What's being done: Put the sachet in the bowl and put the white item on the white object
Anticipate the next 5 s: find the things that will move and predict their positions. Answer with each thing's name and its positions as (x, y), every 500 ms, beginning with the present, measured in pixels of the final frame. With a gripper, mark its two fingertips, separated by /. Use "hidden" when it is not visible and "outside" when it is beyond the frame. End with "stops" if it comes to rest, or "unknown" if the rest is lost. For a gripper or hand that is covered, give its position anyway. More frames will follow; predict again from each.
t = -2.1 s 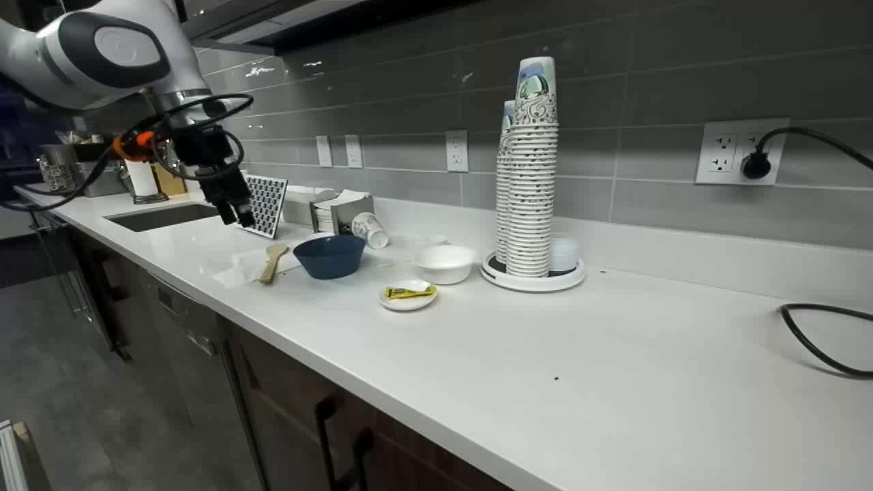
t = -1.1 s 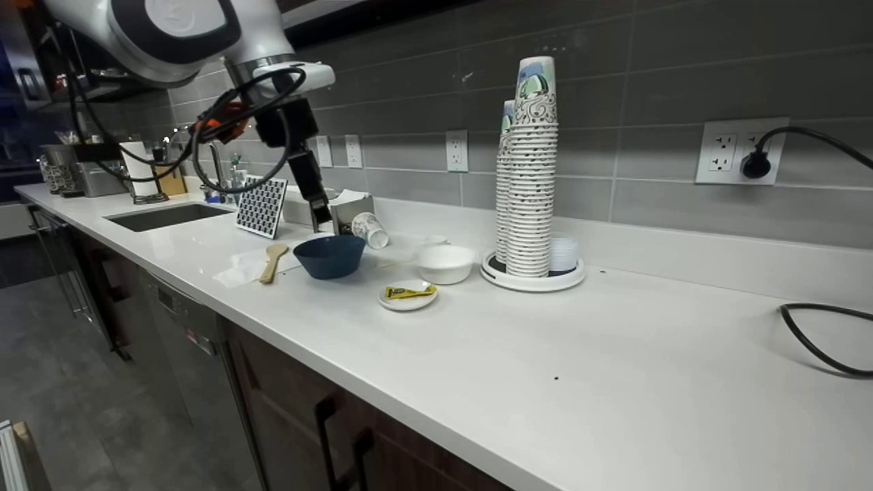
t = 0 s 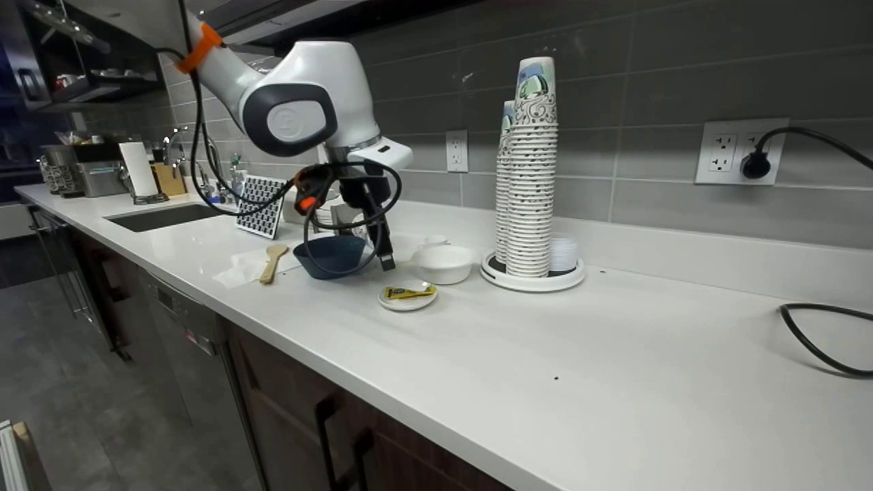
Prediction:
yellow sachet: (409, 292) (409, 292) (409, 292) (411, 291) (412, 291) (394, 276) (353, 243) (323, 223) (315, 233) hidden hidden
gripper: (389, 268)/(383, 245) (406, 280)/(403, 261) (418, 295)/(415, 278) (423, 298)/(421, 286) (424, 295)/(424, 292) (413, 280)/(413, 280) (366, 236)/(366, 235) (334, 221)/(334, 220) (329, 232)/(329, 231) (334, 240)/(334, 240) (337, 245)/(329, 237)

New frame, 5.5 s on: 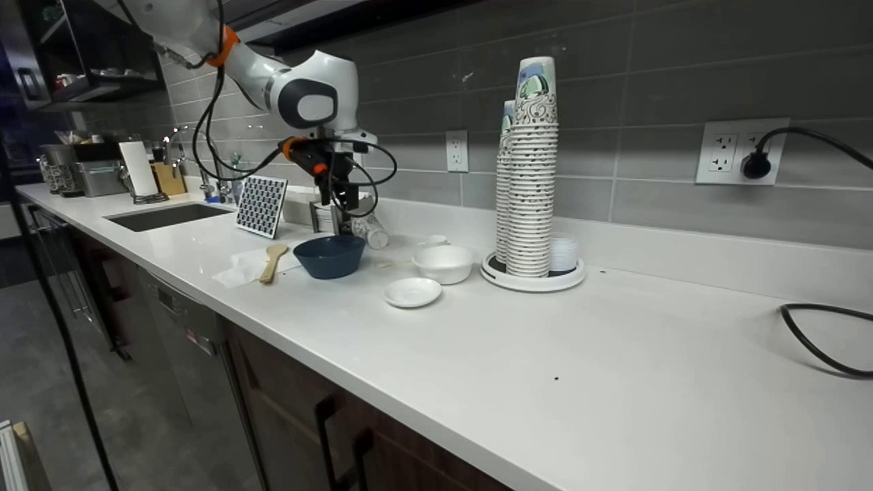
small white teacup: (434, 247) (434, 247) (434, 247) (434, 247) (434, 247) (434, 247) (434, 247) (435, 247) (435, 246) (427, 235) (407, 197)
gripper: (345, 222)/(327, 207) (352, 219)/(333, 203) (386, 233)/(376, 219) (396, 236)/(392, 222) (400, 237)/(396, 224) (408, 247)/(404, 234) (414, 251)/(411, 243) (420, 250)/(418, 244) (423, 251)/(422, 250) (416, 240)/(415, 239) (397, 197)/(396, 196)

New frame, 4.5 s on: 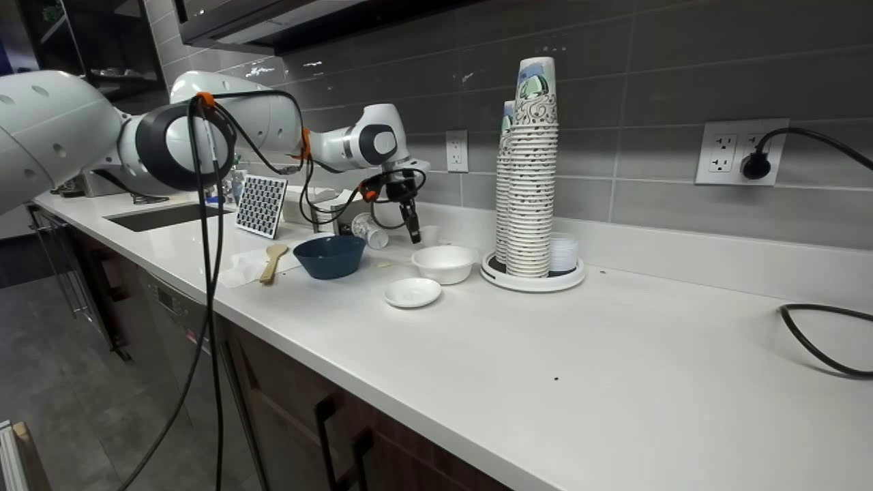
small white teacup: (428, 237) (408, 199) (389, 189) (385, 196) (389, 207) (394, 229) (404, 254) (410, 267) (406, 276) (405, 282) (408, 282)
gripper: (417, 242)/(416, 241) (399, 199)/(398, 198) (373, 194)/(371, 193) (366, 195)/(365, 193) (380, 207)/(379, 205) (373, 230)/(374, 229) (387, 262)/(389, 260) (394, 273)/(395, 271) (388, 279)/(390, 277) (387, 290)/(388, 287) (392, 286)/(393, 284)

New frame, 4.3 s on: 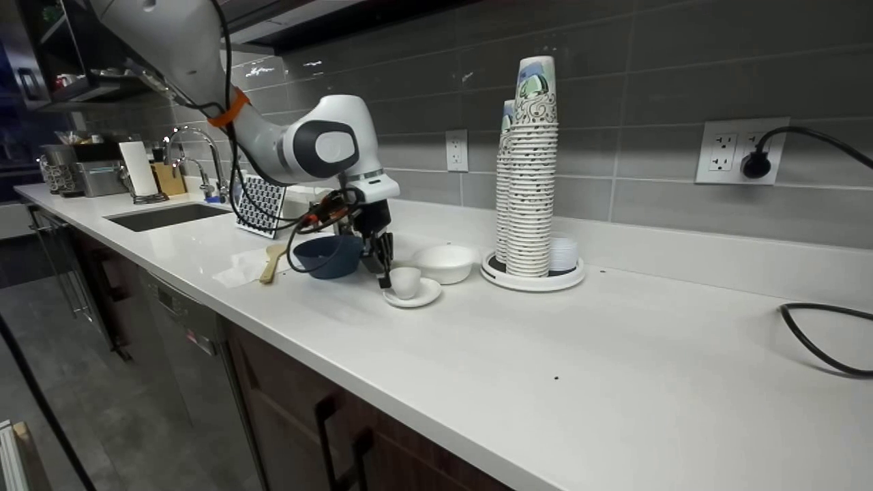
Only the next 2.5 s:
gripper: (387, 287)/(388, 285) (390, 287)/(391, 285) (395, 288)/(397, 286) (391, 287)/(396, 279) (353, 244)/(362, 232) (312, 216)/(307, 201)

